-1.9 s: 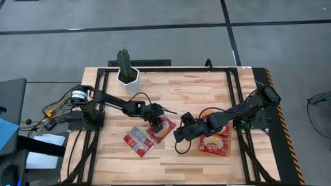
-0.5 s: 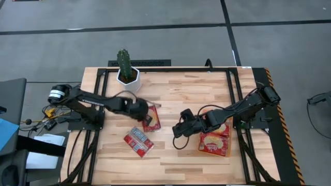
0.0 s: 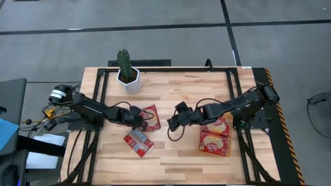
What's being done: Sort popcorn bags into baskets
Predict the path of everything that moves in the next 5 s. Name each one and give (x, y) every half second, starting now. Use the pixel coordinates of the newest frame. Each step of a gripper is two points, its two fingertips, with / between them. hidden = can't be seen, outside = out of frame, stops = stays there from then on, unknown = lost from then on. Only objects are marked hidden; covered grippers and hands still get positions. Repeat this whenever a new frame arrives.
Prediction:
red popcorn bag with popcorn picture: (151, 118) (152, 118) (153, 119) (155, 120) (157, 120) (156, 120) (156, 121) (162, 118) (181, 118) (208, 137) (214, 142)
robot's left gripper: (143, 121)/(143, 121) (144, 122)/(144, 122) (148, 119)/(148, 119) (146, 124)/(146, 124) (149, 127)/(149, 127) (149, 127)/(149, 127) (149, 126)/(149, 126) (153, 130)/(153, 130) (151, 129)/(151, 129) (146, 134)/(146, 134) (146, 134)/(146, 134)
robot's right gripper: (167, 121)/(173, 117) (167, 117)/(172, 114) (167, 118)/(172, 114) (163, 122)/(168, 118) (160, 118)/(165, 115) (159, 119)/(164, 115) (157, 123)/(161, 120) (159, 120)/(159, 119) (184, 119)/(184, 118) (212, 137)/(212, 136) (219, 144)/(219, 143)

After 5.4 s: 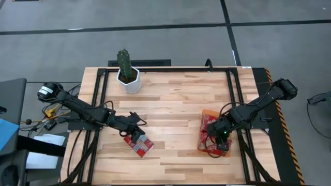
red and blue popcorn bag: (139, 142) (139, 142) (139, 142) (147, 144) (155, 141) (158, 137) (159, 134) (159, 134) (161, 133) (168, 128) (197, 118)
robot's left gripper: (146, 133)/(146, 133) (141, 142)/(141, 142) (132, 141)/(132, 141) (139, 145)/(139, 145) (147, 139)/(147, 139) (149, 135)/(149, 135) (150, 133)/(150, 133) (150, 132)/(150, 132) (152, 133)/(152, 133) (153, 130)/(153, 130) (149, 127)/(149, 127)
robot's right gripper: (217, 145)/(217, 140) (209, 137)/(210, 130) (188, 133)/(190, 128) (171, 135)/(172, 129) (160, 136)/(162, 131) (158, 133)/(161, 129) (160, 134)/(163, 130) (159, 135)/(161, 132) (161, 134)/(162, 133) (166, 124)/(166, 124) (206, 114)/(206, 113)

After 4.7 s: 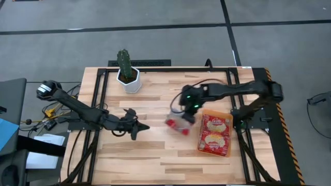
red and blue popcorn bag: (179, 123) (210, 114) (215, 120) (215, 125) stops
robot's left gripper: (150, 127)/(150, 127) (148, 127)/(148, 127) (148, 127)/(148, 127) (148, 124)/(148, 124) (136, 110)/(136, 110) (122, 110)/(122, 110) (123, 115)/(123, 115) (128, 113)/(128, 113) (128, 114)/(128, 114) (127, 123)/(127, 123) (127, 125)/(127, 125)
robot's right gripper: (180, 119)/(180, 119) (215, 111)/(215, 110) (217, 118)/(217, 117) (217, 120)/(217, 114) (220, 110)/(219, 103) (235, 103)/(232, 95) (217, 107)/(214, 100) (213, 105)/(211, 98) (213, 106)/(211, 99) (210, 108)/(209, 102) (207, 111)/(207, 105)

